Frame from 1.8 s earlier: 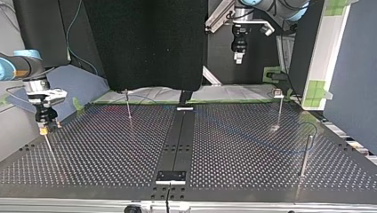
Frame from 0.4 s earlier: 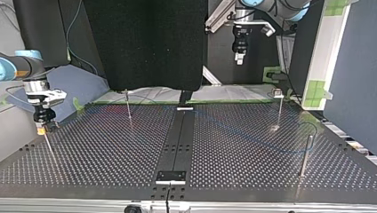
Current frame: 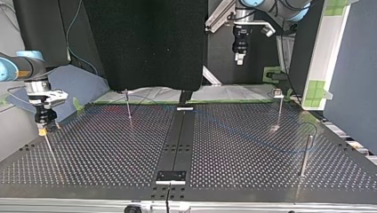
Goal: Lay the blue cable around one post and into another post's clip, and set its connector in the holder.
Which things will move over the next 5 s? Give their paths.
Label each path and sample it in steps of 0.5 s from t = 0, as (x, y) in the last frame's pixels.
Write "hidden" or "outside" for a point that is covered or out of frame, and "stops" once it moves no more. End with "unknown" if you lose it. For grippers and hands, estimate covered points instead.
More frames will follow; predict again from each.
robot's right gripper: (48, 129) (49, 129) (50, 129) (53, 129) (54, 130) (56, 130) (58, 130) (60, 128) (63, 127) stops

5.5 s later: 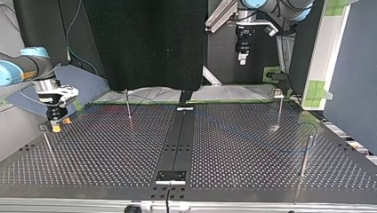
robot's left gripper: (242, 61) (242, 61) (242, 61) (242, 61) (243, 61) (243, 61) (239, 67) (240, 69) (240, 69) (243, 69) (245, 69)
robot's right gripper: (61, 125) (61, 123) (64, 122) (67, 118) (71, 118) (84, 119) (101, 115) (119, 110) (134, 102) (149, 86) (162, 74)

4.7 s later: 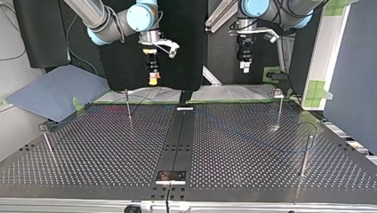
robot's right gripper: (154, 78) (170, 70) stops

